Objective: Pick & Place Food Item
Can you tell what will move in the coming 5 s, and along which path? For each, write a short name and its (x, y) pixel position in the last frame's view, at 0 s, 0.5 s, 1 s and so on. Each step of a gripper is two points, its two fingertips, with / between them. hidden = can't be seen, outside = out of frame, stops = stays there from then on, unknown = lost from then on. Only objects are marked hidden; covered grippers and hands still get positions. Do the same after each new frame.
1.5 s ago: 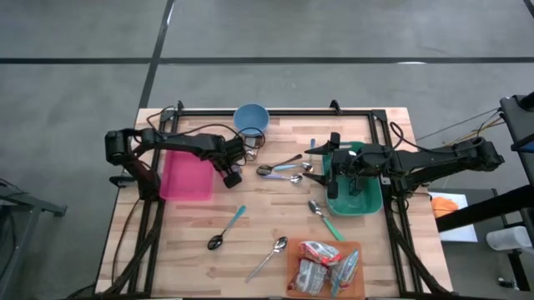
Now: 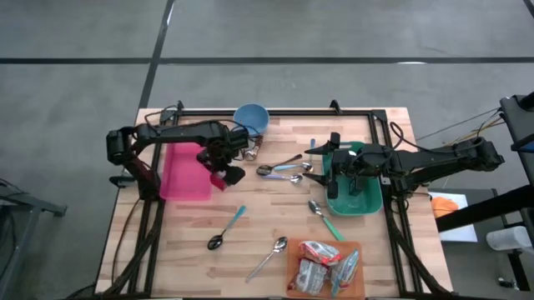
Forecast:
clear jar with pink lid: (221, 178) (223, 184) (225, 191) (227, 194) stops
robot's left gripper: (218, 177)/(228, 184) (218, 195)/(230, 199) (219, 197)/(233, 200) (220, 196)/(236, 200) (221, 194)/(236, 197) (221, 195)/(237, 198) (222, 193)/(237, 196) (222, 193)/(237, 196) (222, 193)/(241, 197) (222, 189)/(239, 192) (222, 171)/(238, 175)

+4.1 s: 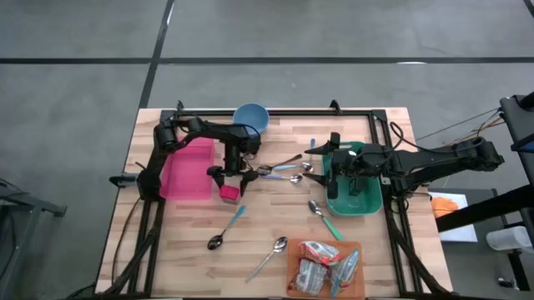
robot's left gripper: (222, 193)/(240, 196) (221, 186)/(239, 189) (223, 165)/(239, 170) (237, 159)/(242, 178) (233, 181)/(233, 202) (231, 183)/(231, 203) (229, 181)/(229, 201) (229, 182)/(229, 200) (229, 185)/(229, 199) stops

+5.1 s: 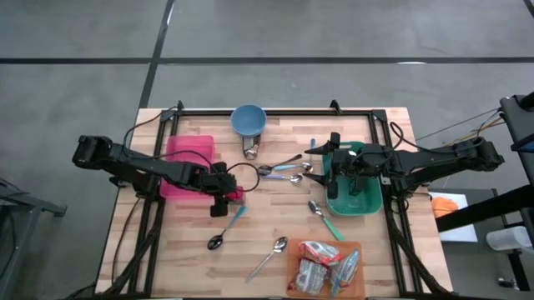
clear jar with pink lid: (234, 194) (245, 190) (262, 186) (285, 188) (290, 191) (285, 193) stops
robot's left gripper: (232, 187)/(233, 198) (241, 182)/(242, 193) (258, 177)/(260, 188) (280, 179)/(282, 191) (285, 182)/(287, 194) (280, 185)/(282, 196) (278, 186)/(280, 198) (277, 183)/(280, 201) (278, 177)/(281, 197) (275, 164)/(280, 185) (248, 157)/(252, 178)

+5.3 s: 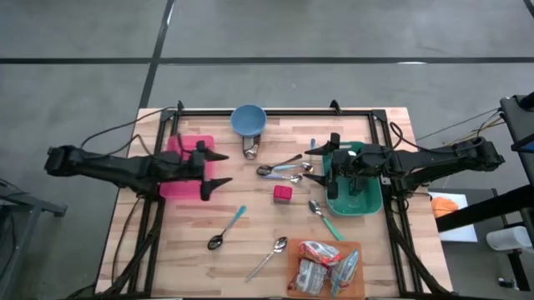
robot's left gripper: (229, 158)/(232, 178) (214, 157)/(216, 177) stops
robot's right gripper: (303, 174)/(304, 154) (303, 174)/(304, 154) (303, 174)/(304, 154) (303, 174)/(304, 154) (303, 174)/(304, 154) (303, 174)/(304, 154) (303, 174)/(304, 154) (303, 174)/(304, 154) (302, 172)/(305, 153) (301, 163)/(308, 146) (295, 169)/(302, 151)

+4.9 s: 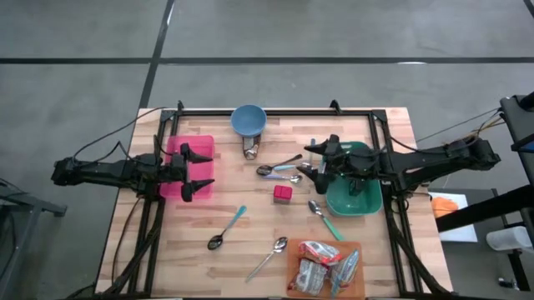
robot's left gripper: (213, 159)/(215, 180) (213, 159)/(215, 180) (213, 159)/(215, 180) (213, 160)/(215, 180) (213, 163)/(215, 183) (209, 169)/(211, 188) stops
robot's right gripper: (297, 167)/(304, 149) (288, 182)/(293, 162) (280, 196)/(281, 176) (278, 204)/(280, 184) (281, 204)/(283, 185) (282, 203)/(284, 185) (283, 201)/(284, 188) stops

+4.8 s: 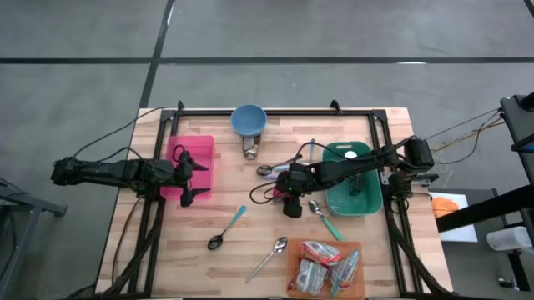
clear jar with pink lid: (281, 193) (297, 181) (316, 170) (337, 174) (339, 182) (338, 182) (338, 182) (337, 182) (337, 181) (336, 179) hidden
robot's right gripper: (282, 199)/(283, 189) (288, 193)/(291, 182) (317, 178)/(322, 169) (337, 183)/(344, 175) (340, 194)/(348, 188) (336, 193)/(345, 188) (336, 190)/(345, 186) (332, 193)/(346, 186) (331, 193)/(345, 186) (329, 190)/(343, 180) (314, 186)/(325, 172)

